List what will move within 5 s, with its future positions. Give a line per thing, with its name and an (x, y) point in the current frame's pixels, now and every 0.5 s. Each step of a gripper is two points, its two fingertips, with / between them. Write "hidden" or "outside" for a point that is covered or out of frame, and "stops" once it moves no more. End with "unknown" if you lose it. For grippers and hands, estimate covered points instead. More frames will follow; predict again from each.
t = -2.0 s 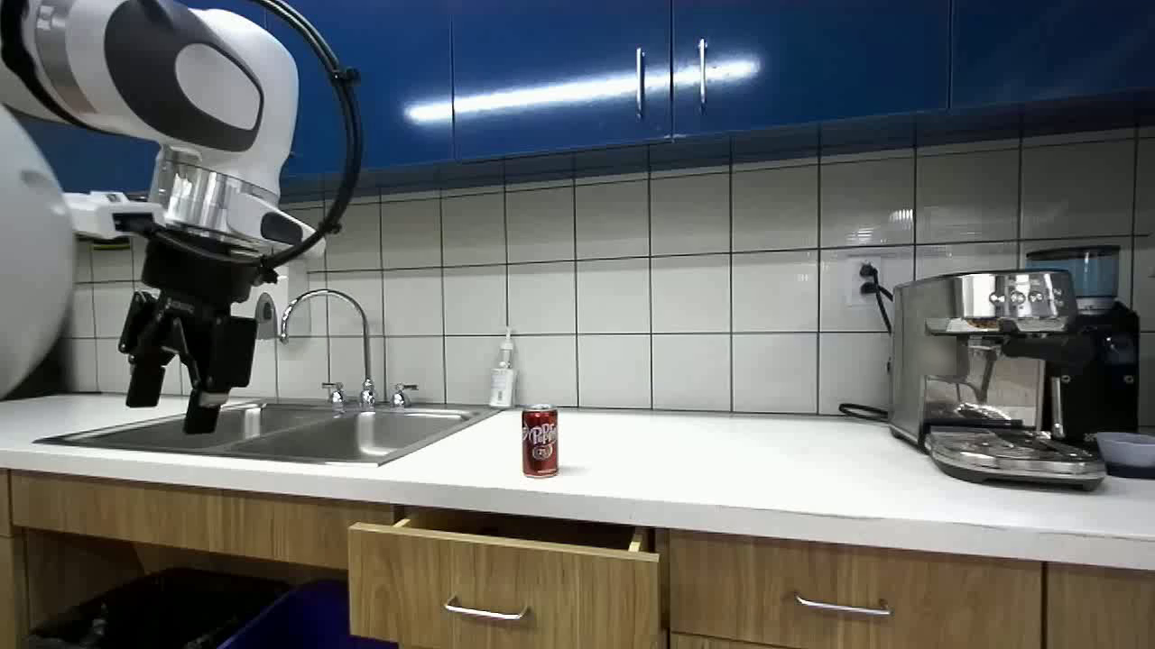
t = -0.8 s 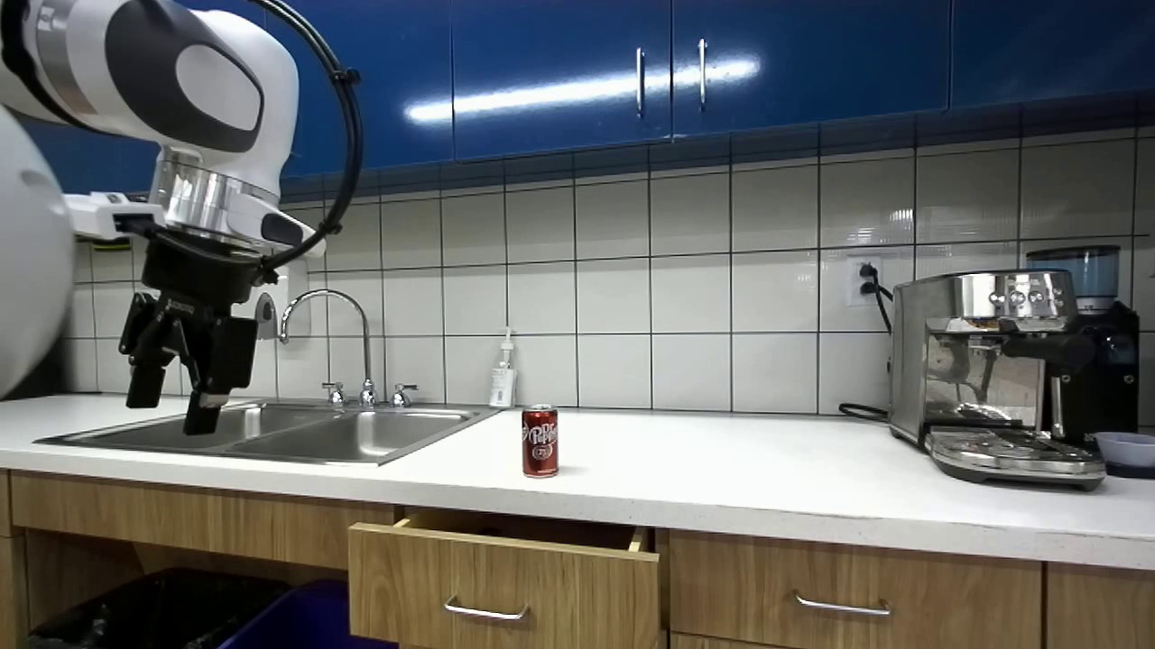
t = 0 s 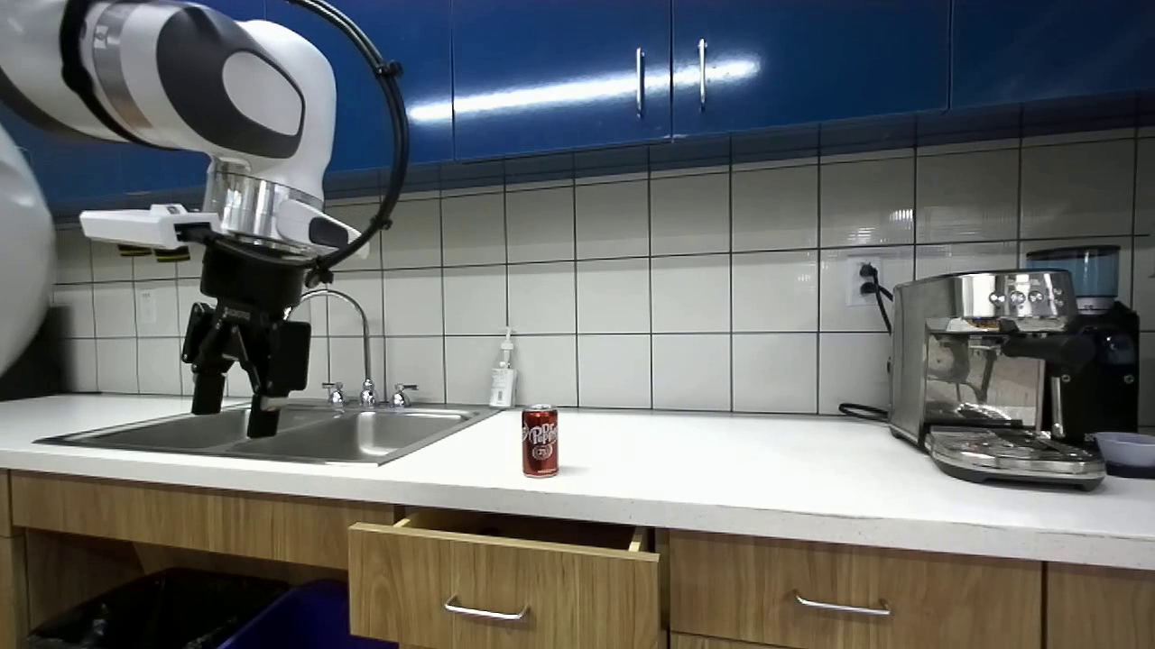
gripper: (265, 434)/(208, 414) (309, 446)/(253, 426) (349, 458)/(286, 443) (399, 466)/(331, 456) (438, 471)/(367, 465) (476, 466)/(406, 461) (488, 469)/(417, 464) (488, 469)/(417, 464) (487, 469)/(416, 465) (489, 482)/(419, 478) (509, 500)/(439, 498)

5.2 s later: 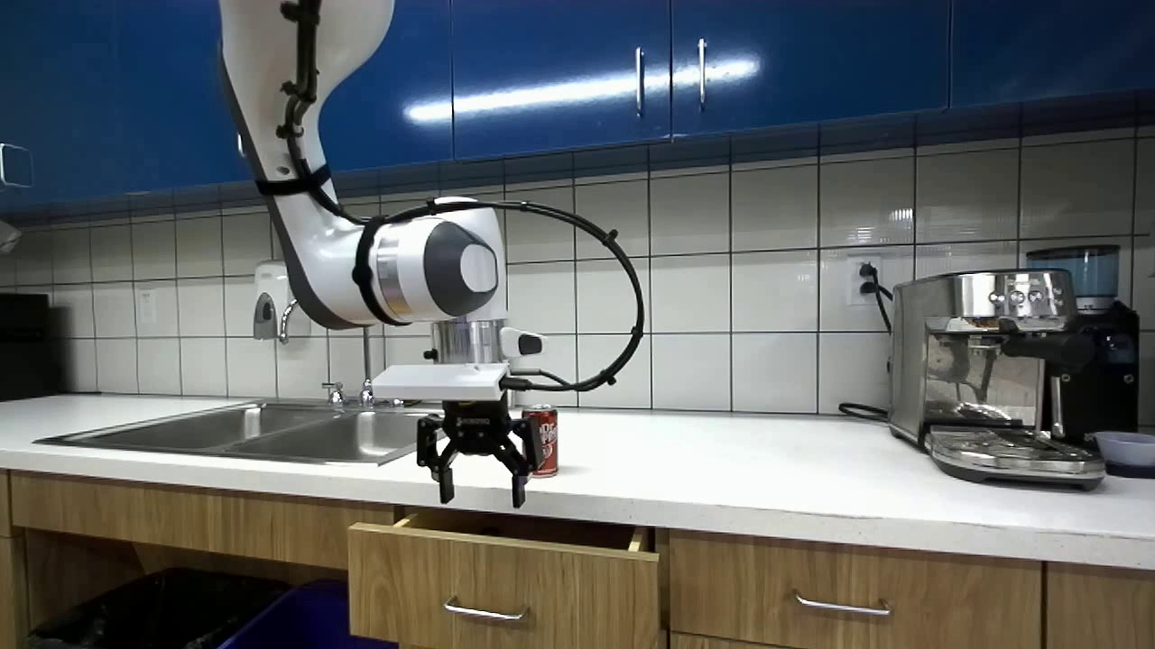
gripper: (517, 504)/(450, 502) (539, 505)/(474, 503) (552, 509)/(489, 509) (562, 521)/(501, 520) (569, 531)/(508, 531) (568, 540)/(508, 540) (568, 545)/(508, 543) (567, 547)/(507, 544) (564, 549)/(503, 546) (561, 554)/(499, 550) (557, 560)/(493, 556)

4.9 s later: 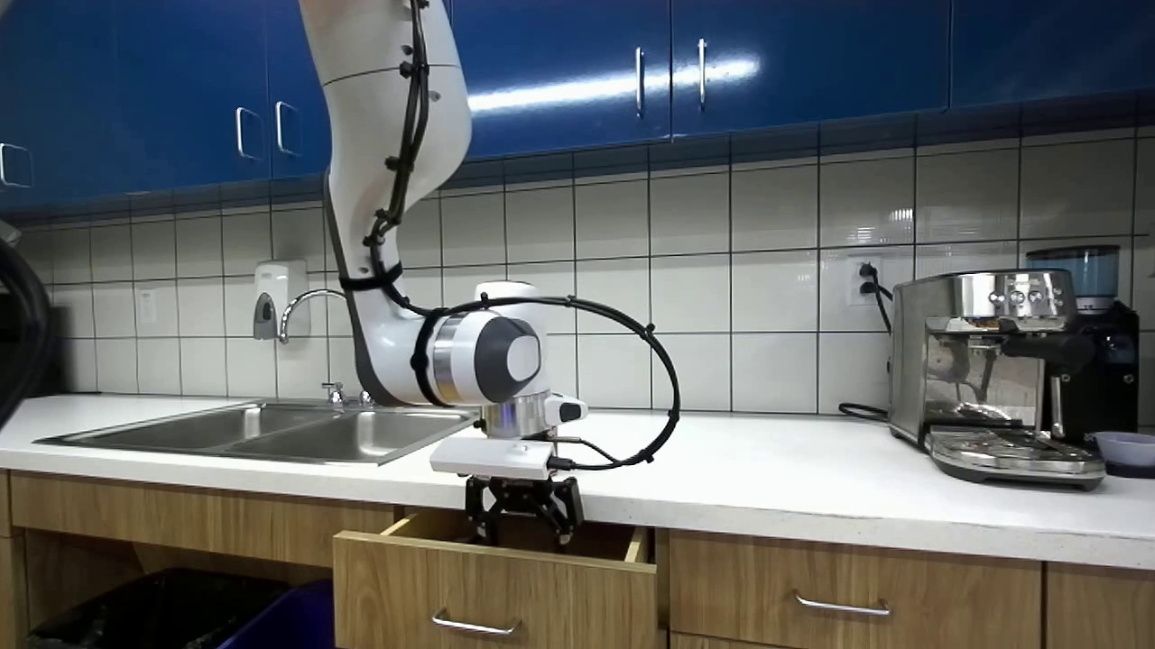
wooden drawer with metal handle: (494, 588) (488, 593) (481, 598) (474, 603) stops
gripper: (557, 559)/(494, 555) (551, 568)/(486, 563) (538, 579)/(471, 572) (527, 592)/(458, 581) (529, 568)/(462, 558) (534, 509)/(468, 501) (549, 462)/(484, 458) (565, 438)/(502, 438) (572, 425)/(512, 426) stops

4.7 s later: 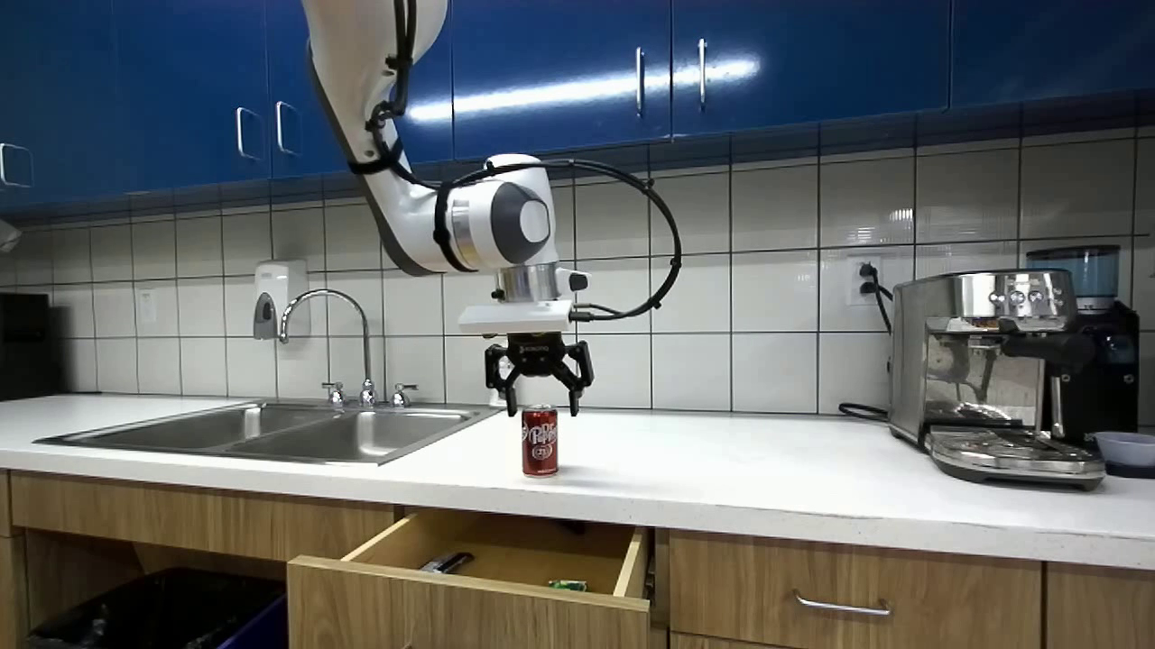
gripper: (573, 414)/(515, 416) (574, 416)/(517, 418) (568, 412)/(511, 414) (571, 411)/(517, 414) (572, 419)/(519, 421) (567, 426)/(515, 428) (567, 427)/(515, 429) (566, 433)/(513, 433) (566, 433)/(513, 433) (565, 436)/(515, 436) (559, 439)/(523, 439)

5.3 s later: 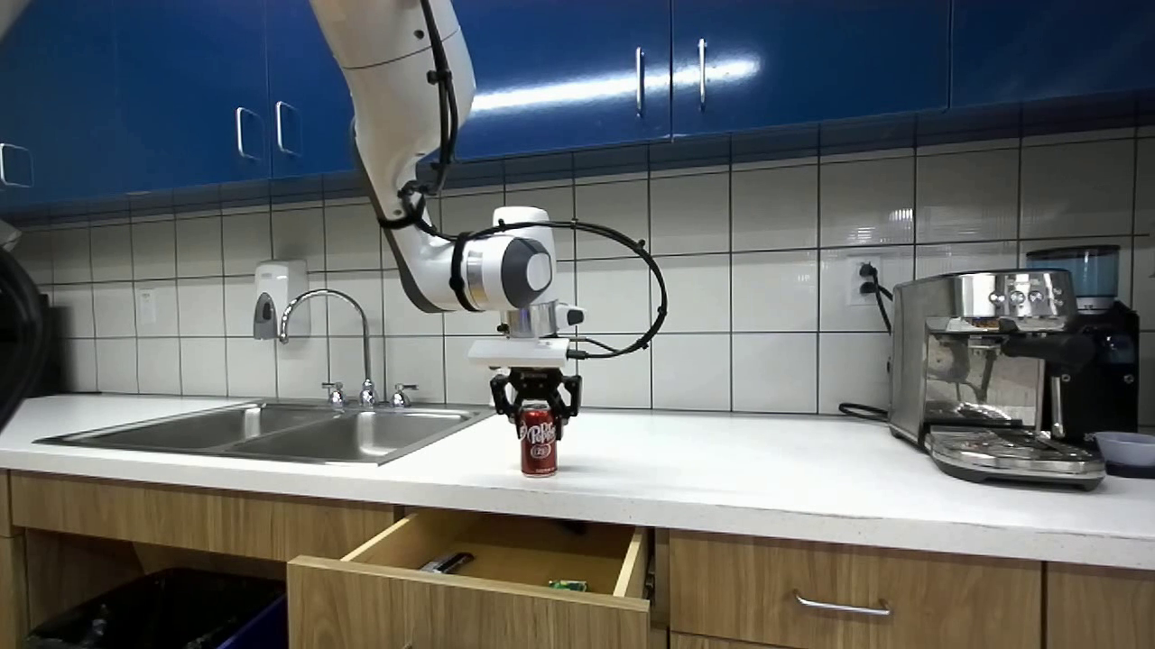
red Dr Pepper can: (538, 440) (537, 426) (529, 431) (515, 441) (503, 454) (496, 471) (489, 487) (482, 504) (483, 520) (484, 535) (487, 545)
gripper: (559, 439)/(523, 439) (559, 426)/(524, 426) (551, 431)/(514, 431) (539, 441)/(500, 441) (529, 453)/(487, 454) (520, 469)/(476, 470) (513, 482)/(469, 484) (507, 497)/(463, 500) (506, 515)/(462, 516) (511, 531)/(466, 533) (513, 542)/(468, 544)

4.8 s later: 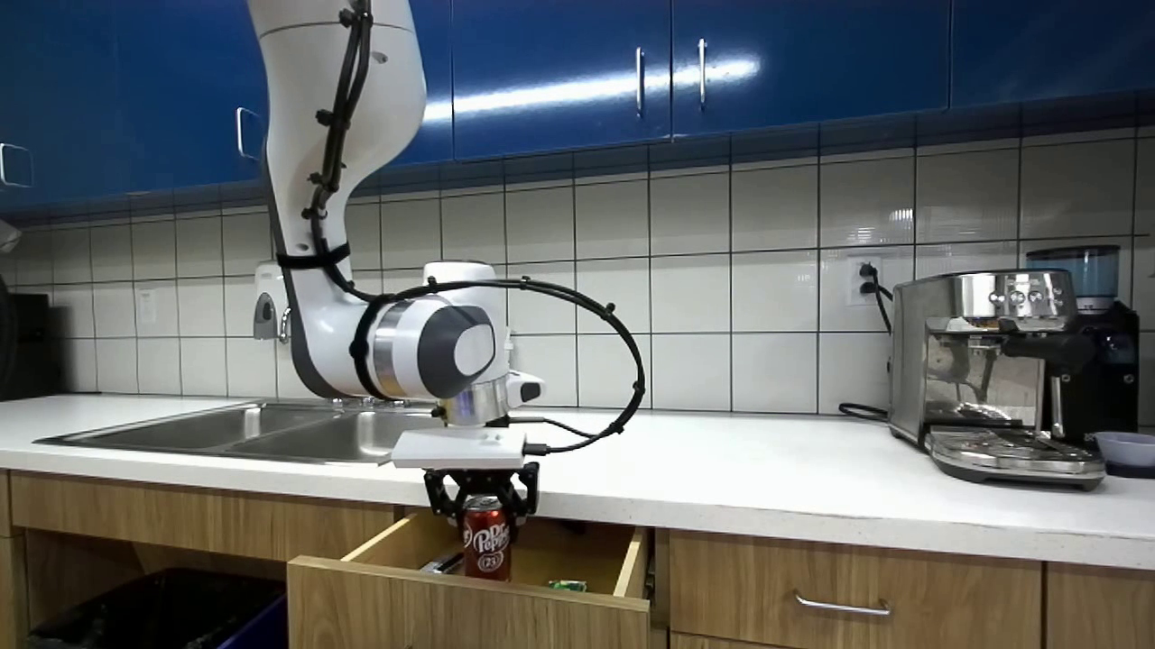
red Dr Pepper can: (485, 543) (489, 549) (493, 555) (495, 560) (497, 564) (498, 567) (496, 567) (494, 565) stops
gripper: (511, 539)/(467, 541) (515, 546)/(471, 549) (517, 549)/(474, 553) (519, 549)/(476, 553) (520, 557)/(477, 560) (521, 562)/(478, 565) (521, 563)/(478, 566) (518, 559)/(475, 562) (516, 556)/(474, 560) stops

